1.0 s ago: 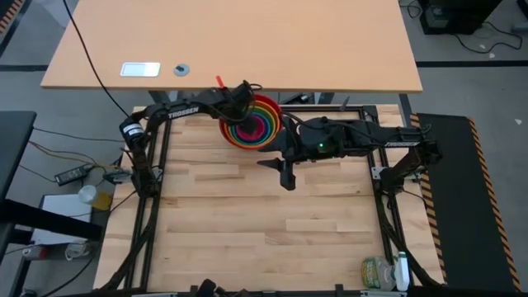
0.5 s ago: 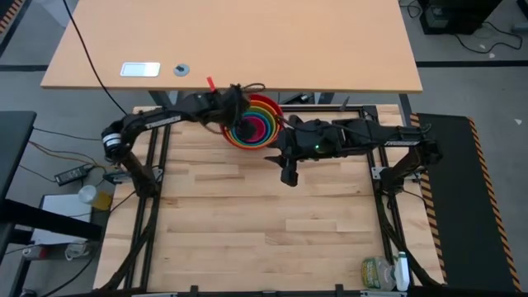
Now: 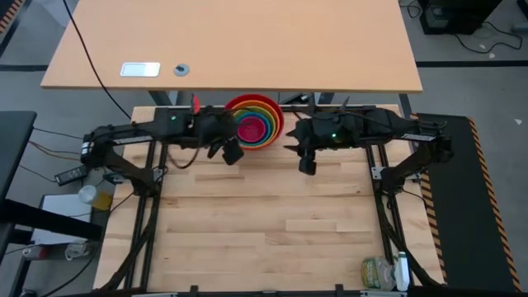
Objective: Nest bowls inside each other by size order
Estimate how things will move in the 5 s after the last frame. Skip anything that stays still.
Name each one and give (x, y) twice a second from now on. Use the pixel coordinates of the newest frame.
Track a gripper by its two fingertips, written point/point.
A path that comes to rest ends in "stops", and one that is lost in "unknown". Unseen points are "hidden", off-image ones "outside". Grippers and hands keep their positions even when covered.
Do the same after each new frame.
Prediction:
robot's left gripper: (231, 127)/(239, 138) (208, 136)/(218, 144) (187, 132)/(193, 134) (192, 137)/(194, 138) (196, 139)/(196, 139) (201, 144)/(201, 145) (205, 150)/(206, 152) (207, 157)/(209, 161) stops
robot's right gripper: (284, 147)/(285, 137) (302, 143)/(305, 134) (321, 137)/(324, 131) (318, 143)/(319, 138) (317, 153)/(317, 149) (319, 155)/(318, 152) (320, 149)/(320, 147) stops

